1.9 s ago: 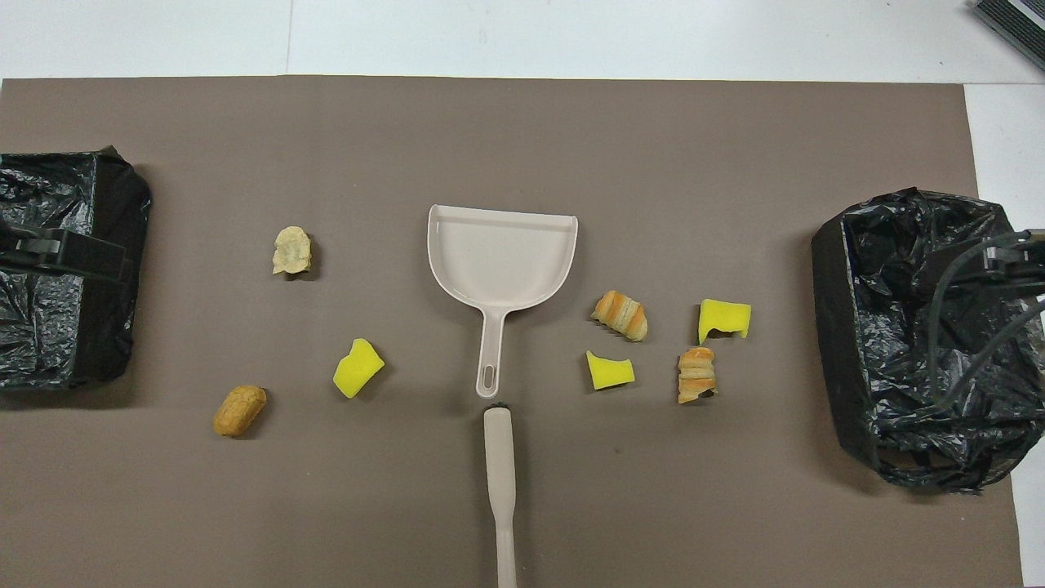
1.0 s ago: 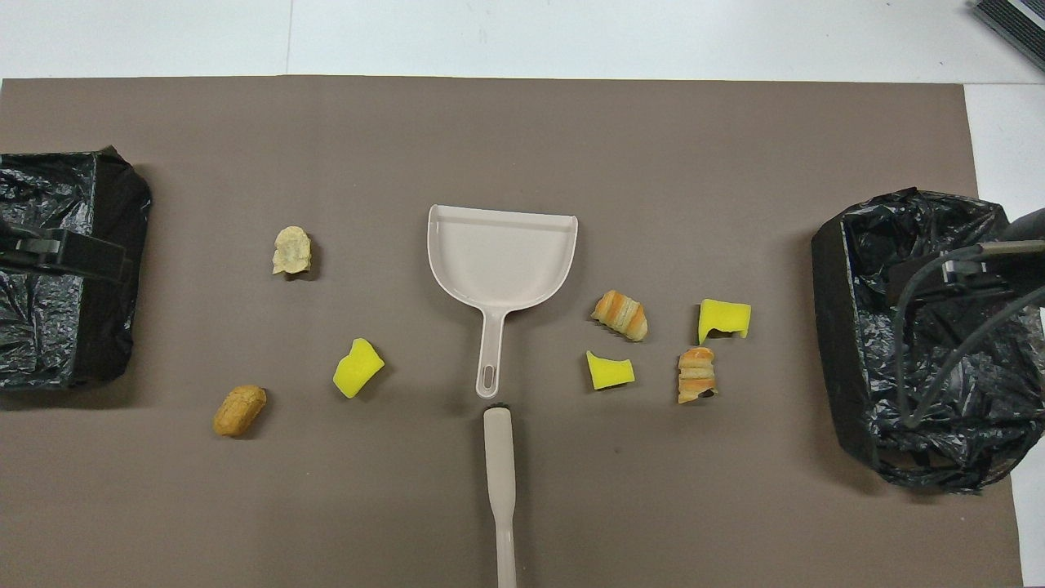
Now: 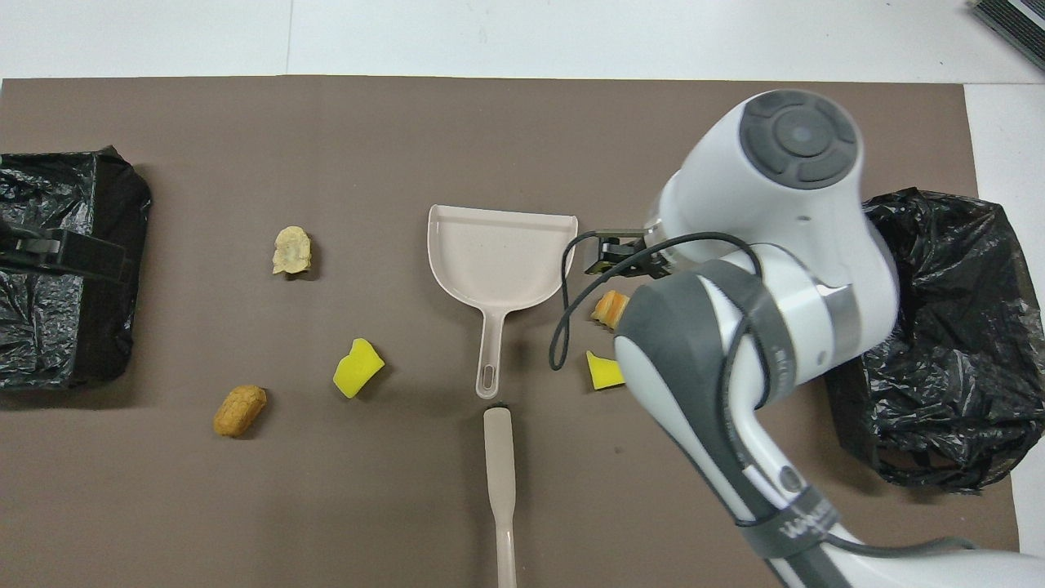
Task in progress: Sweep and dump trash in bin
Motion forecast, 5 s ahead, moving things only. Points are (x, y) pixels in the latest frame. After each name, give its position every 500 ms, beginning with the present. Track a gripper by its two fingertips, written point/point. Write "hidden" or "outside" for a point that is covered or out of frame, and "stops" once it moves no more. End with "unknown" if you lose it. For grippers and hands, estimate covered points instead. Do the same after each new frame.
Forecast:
beige dustpan: (501, 274) (501, 274) (501, 274) (501, 274) (490, 271) (527, 216) (604, 230) (647, 293) (647, 327) (638, 348) (627, 362)
robot's left gripper: (117, 269)/(20, 260) (117, 269)/(20, 260) (117, 269)/(20, 260) (108, 268)/(10, 260) (107, 267)/(10, 259) (112, 268)/(15, 259) (222, 317)/(134, 297) (417, 452)/(340, 432) (523, 524)/(455, 515) (518, 544)/(467, 537) (503, 547)/(478, 543)
robot's right gripper: (677, 278)/(604, 273) (549, 324)/(484, 312) (519, 332)/(457, 323) (517, 345)/(477, 342) (505, 348)/(485, 349) (592, 280)/(573, 291) (700, 258)/(690, 276) (743, 277)/(742, 298) (731, 300)/(736, 321) (720, 308)/(725, 329) (711, 323)/(717, 344)

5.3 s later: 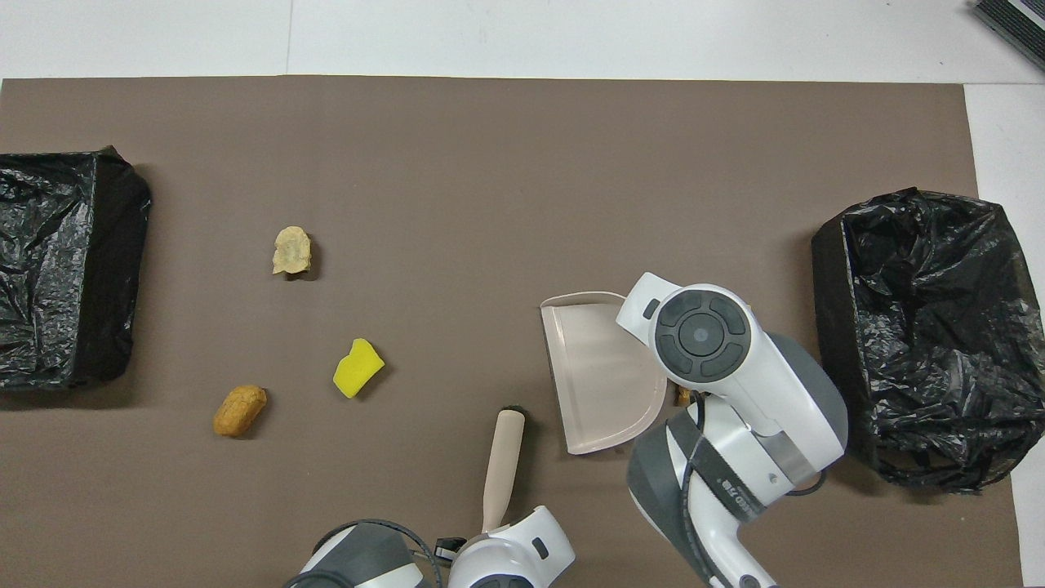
beige dustpan: (622, 369) (581, 369) (524, 363) (514, 359) stops
beige hand brush: (498, 497) (390, 442) (239, 463) (211, 480) (269, 448) (379, 425) (418, 416) (353, 371) (260, 309) (303, 320) (412, 375)
brown oval bread roll: (240, 410) (240, 410) hidden (247, 405) (297, 376) (417, 357) (485, 360) (485, 357) (490, 362) (491, 363) (498, 368)
pale pastry piece: (292, 250) (292, 250) (292, 250) (292, 250) (292, 250) (292, 250) (292, 250) (291, 250) (289, 250) (340, 273) (451, 329)
yellow sponge piece: (358, 367) (358, 367) (358, 367) (358, 367) (367, 366) (452, 365) (525, 371) stops
robot's left gripper: (495, 547)/(478, 544) (394, 483)/(375, 482) (257, 496)/(235, 501) (226, 519)/(206, 529) (286, 476)/(267, 482) (377, 452)/(360, 450) (453, 478)/(436, 473) (331, 398)/(313, 396) (228, 335)/(210, 330) (278, 349)/(263, 343) (402, 423)/(387, 416)
robot's right gripper: (701, 330)/(707, 352) (666, 343)/(669, 364) (605, 351)/(605, 372) (595, 349)/(594, 370) (586, 350)/(584, 371) (583, 353)/(581, 374) (597, 348)/(595, 368) stops

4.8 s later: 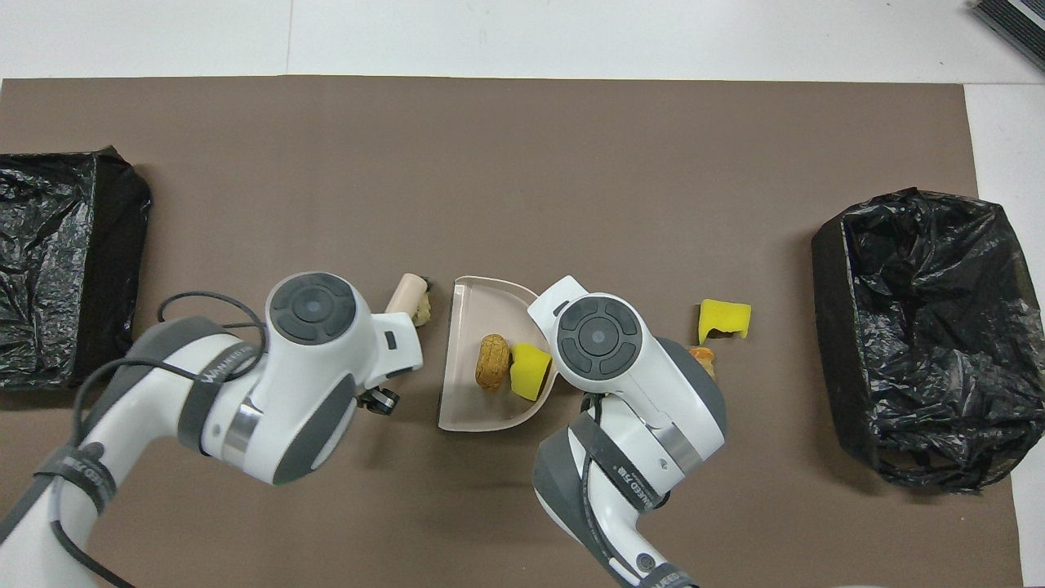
beige dustpan: (508, 354) (518, 353) (530, 347) (643, 313) (796, 284) (943, 290) (1004, 319) (1037, 335) (1025, 322) (926, 291) (725, 242)
beige hand brush: (377, 354) (420, 399) (378, 419) (413, 460) (474, 500) (499, 515) stops
brown oval bread roll: (491, 363) (506, 371) (514, 366) (624, 334) (775, 307) (919, 312) (942, 331) (924, 356) (914, 363) hidden hidden
pale pastry piece: (415, 310) (478, 341) (481, 335) (589, 300) (737, 269) (881, 271) (894, 291) (891, 302) (891, 302) hidden hidden
yellow sponge piece: (529, 371) (539, 370) (548, 360) (659, 327) (812, 300) (960, 303) (994, 319) (953, 317) (932, 312) hidden hidden
robot's left gripper: (357, 393)/(342, 385) (433, 433)/(416, 426) (379, 456)/(360, 453) (434, 519)/(415, 520) (510, 573)/(492, 574) (519, 569)/(495, 572) (514, 506)/(449, 513) (389, 374)/(317, 369) (239, 319)/(150, 301) (180, 270)/(86, 250) (148, 271)/(53, 251)
robot's right gripper: (598, 350)/(596, 370) (607, 346)/(606, 366) (617, 331)/(618, 351) (701, 285)/(703, 307) (885, 255)/(888, 278) outside outside outside outside outside (826, 281)/(813, 301)

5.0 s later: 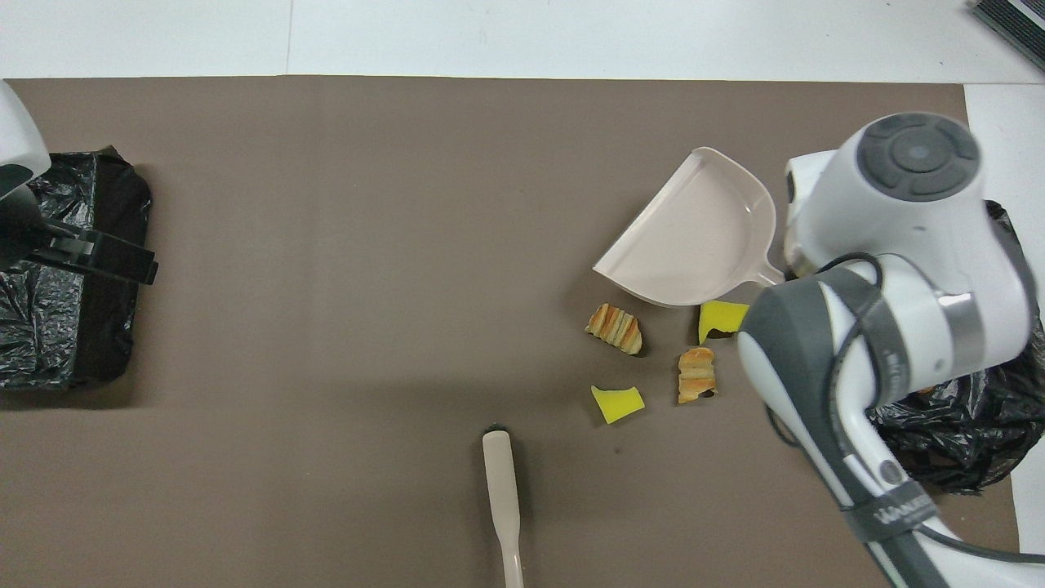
beige dustpan: (705, 237) (583, 250) (517, 244) (506, 243) (505, 243) (505, 243) (505, 243) (505, 243) (505, 243) (508, 243) (486, 230)
beige hand brush: (505, 511) (505, 511) (505, 511) (505, 511) (505, 511) (505, 511) (505, 511) (505, 511) (505, 511) (523, 511) (621, 471)
robot's left gripper: (145, 270)/(49, 251) (129, 268)/(33, 251) (130, 268)/(34, 251) (130, 268)/(34, 251) (130, 268)/(34, 251) (130, 268)/(34, 251) (227, 241)/(140, 218) (439, 258)/(372, 242) (532, 305)/(472, 299) (517, 301)/(491, 299) (470, 287)/(449, 281)
robot's right gripper: (804, 285)/(790, 303) (640, 325)/(619, 333) (534, 315)/(513, 316) (518, 310)/(498, 310) (525, 303)/(484, 304) (541, 356)/(475, 357) (536, 483)/(470, 486) (545, 570)/(483, 573) (536, 582)/(496, 583) (531, 574)/(514, 574) (625, 540)/(606, 540)

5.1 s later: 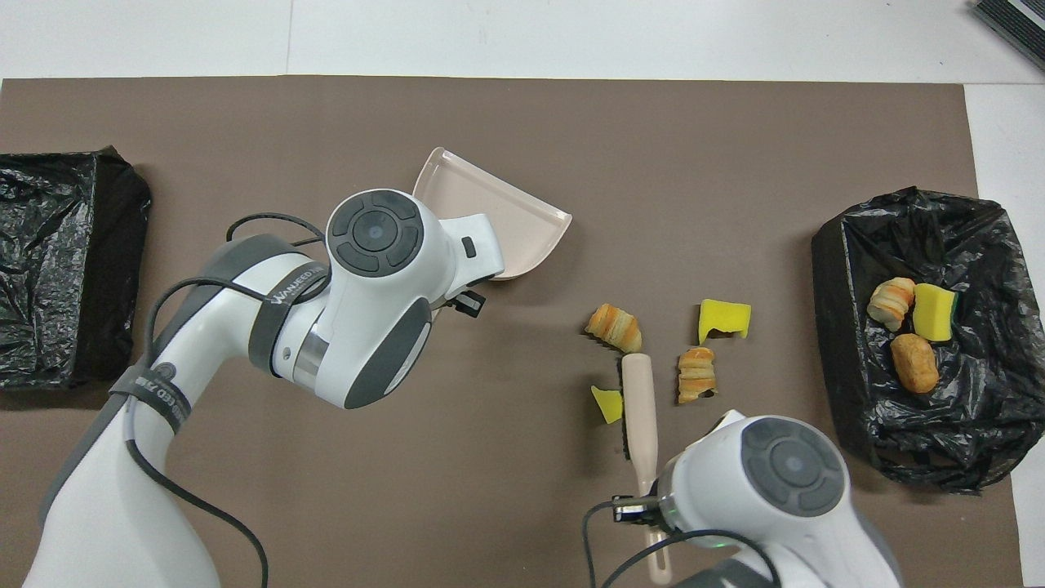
beige dustpan: (480, 227) (472, 277) (470, 336) (473, 359) (480, 353) (478, 347) (473, 342) (360, 347) (287, 371) (266, 412) (296, 429)
beige hand brush: (647, 461) (751, 400) (780, 382) (726, 394) (631, 398) (588, 392) (562, 383) (552, 391) (534, 404) (507, 420) (496, 427)
striped croissant piece: (616, 328) (616, 328) (616, 328) (603, 331) (570, 339) (523, 339) (473, 337) (350, 348) (275, 375) (253, 412) (285, 427)
striped croissant piece: (696, 374) (696, 374) (696, 374) (669, 376) (596, 381) (538, 381) (485, 379) (369, 391) (298, 416) (275, 452) (307, 465)
notched yellow sponge piece: (723, 319) (723, 319) (721, 317) (686, 314) (597, 315) (533, 310) (477, 303) (351, 311) (276, 336) (254, 374) (286, 390)
small yellow sponge wedge: (617, 403) (617, 403) (617, 403) (607, 405) (580, 408) (489, 425) (377, 446) (361, 449) (361, 449) (361, 448) (397, 438)
robot's left gripper: (450, 294)/(430, 284) (415, 333)/(400, 316) (395, 363)/(391, 340) (399, 364)/(399, 342) (408, 365)/(405, 343) (406, 370)/(404, 348) (397, 360)/(395, 338) (289, 370)/(287, 345) (124, 424)/(117, 401) (119, 474)/(114, 451) (191, 467)/(187, 444)
robot's right gripper: (657, 517)/(638, 517) (784, 433)/(765, 434) (804, 436)/(786, 439) (737, 441)/(720, 442) (645, 446)/(628, 448) (542, 433)/(525, 435) (566, 435)/(549, 438) (598, 430)/(580, 435) (524, 480)/(507, 485) (517, 480)/(499, 485) (524, 474)/(506, 478)

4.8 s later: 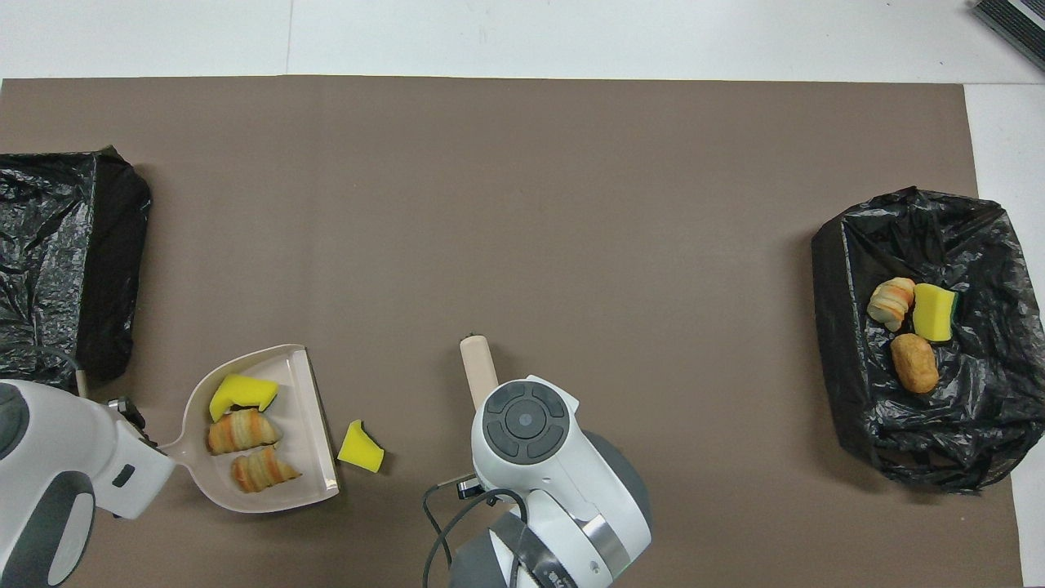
beige dustpan: (255, 433) (339, 424) (371, 422) (377, 423) (382, 414) (388, 400) (365, 383) (360, 378) (379, 394) (400, 410) (408, 408)
beige hand brush: (493, 428) (498, 427) (473, 456) (434, 473) (409, 475) (411, 480) (453, 464) (478, 457) (513, 448) (571, 423) (606, 395)
striped croissant piece: (242, 431) (331, 423) (367, 419) (372, 418) (377, 411) (379, 400) (358, 383) (353, 377) (374, 390) (395, 403) (405, 402)
striped croissant piece: (263, 470) (353, 459) (386, 457) (389, 457) (397, 447) (403, 436) (380, 415) (368, 417) (379, 436) (397, 450) (408, 448)
notched yellow sponge piece: (243, 394) (331, 386) (368, 383) (375, 382) (380, 373) (380, 362) (358, 346) (353, 341) (380, 353) (405, 366) (411, 366)
small yellow sponge wedge: (361, 448) (434, 429) hidden hidden hidden hidden (438, 403) (447, 407) (472, 418) (519, 401) (563, 367)
robot's left gripper: (147, 469)/(144, 446) (253, 464)/(248, 442) (286, 455)/(282, 433) (288, 454)/(284, 432) (295, 445)/(291, 424) (301, 437)/(297, 415) (274, 420)/(268, 399) (267, 412)/(261, 391) (290, 417)/(289, 395) (314, 424)/(315, 402) (323, 427)/(322, 405)
robot's right gripper: (518, 479)/(501, 484) (527, 470)/(510, 474) (502, 512)/(485, 517) (448, 534)/(430, 536) (420, 550)/(401, 554) (421, 545)/(403, 547) (458, 512)/(441, 512) (493, 513)/(476, 515) (534, 499)/(517, 502) (592, 478)/(576, 483) (634, 454)/(617, 462)

